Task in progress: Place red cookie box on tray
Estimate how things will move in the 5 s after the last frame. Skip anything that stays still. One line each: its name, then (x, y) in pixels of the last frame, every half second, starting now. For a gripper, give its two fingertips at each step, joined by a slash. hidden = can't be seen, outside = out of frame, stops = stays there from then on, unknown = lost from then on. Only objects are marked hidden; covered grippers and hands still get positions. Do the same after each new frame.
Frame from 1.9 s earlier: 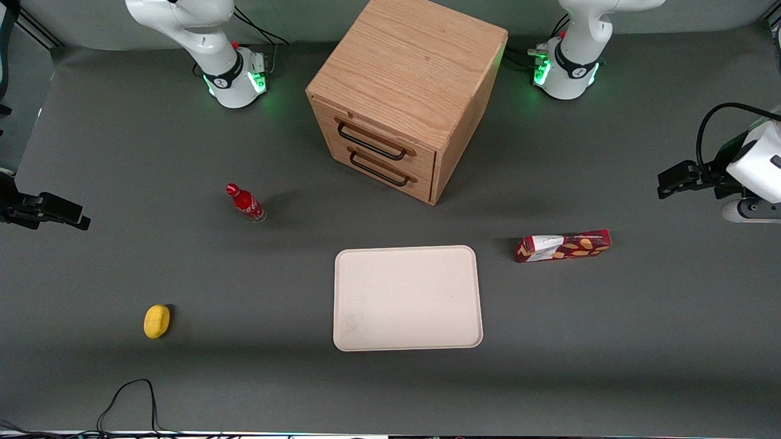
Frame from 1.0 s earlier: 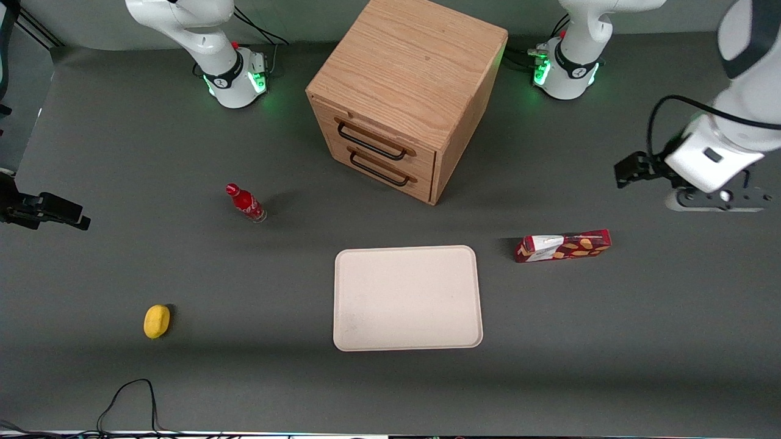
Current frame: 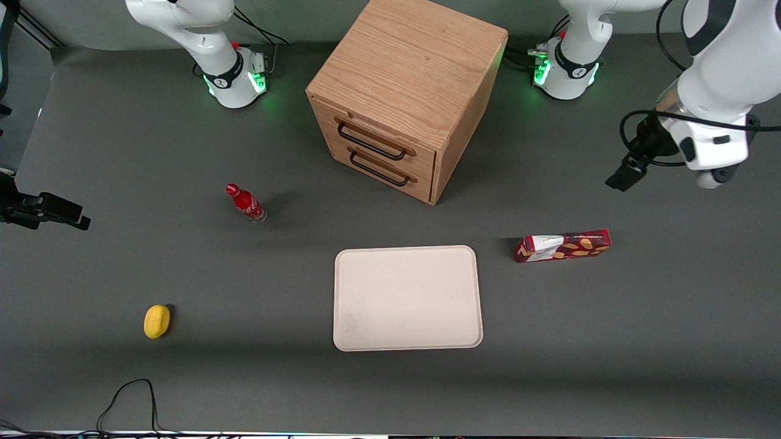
red cookie box: (563, 246) (563, 246) (563, 246) (563, 246) (563, 246) (563, 246) (563, 246) (568, 245) (582, 241) (604, 234) (666, 206)
gripper: (610, 184)/(632, 149) (640, 207)/(630, 165) (619, 228)/(609, 188) (596, 240)/(586, 205) (578, 250)/(570, 217) (574, 254)/(565, 222) (571, 253)/(564, 225) (567, 243)/(565, 237) (568, 242)/(568, 241) (609, 227)/(609, 226) (674, 196)/(674, 195)

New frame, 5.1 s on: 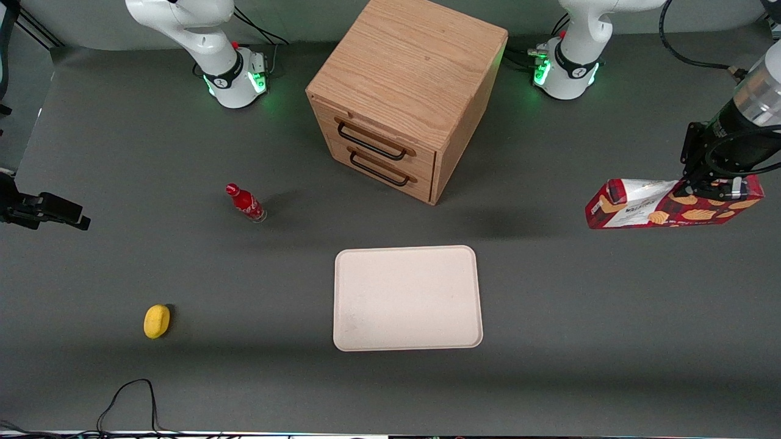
red cookie box: (674, 202) (664, 219) (577, 243) (524, 242) (482, 244) (473, 260) (463, 276) (461, 284) (459, 291) stops
gripper: (678, 195)/(678, 193) (659, 222)/(659, 220) (575, 242)/(576, 241) (525, 237)/(526, 237) (483, 228)/(485, 228) (474, 245)/(475, 245) (466, 277)/(467, 277) (461, 290)/(462, 290) (458, 293)/(463, 293) (449, 292)/(483, 293) (476, 242)/(523, 243)

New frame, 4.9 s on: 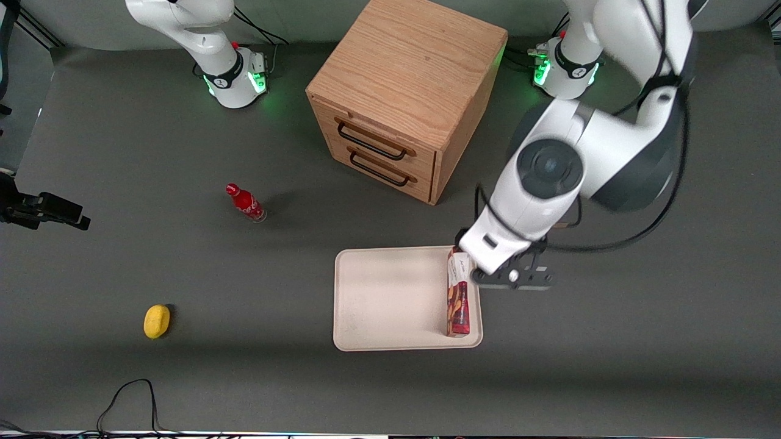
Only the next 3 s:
gripper: (470, 254)/(516, 255) (529, 202)/(583, 199) (638, 194)/(697, 194) (677, 200)/(733, 199) (666, 195)/(719, 193) (678, 198)/(730, 194) (671, 196)/(723, 193)

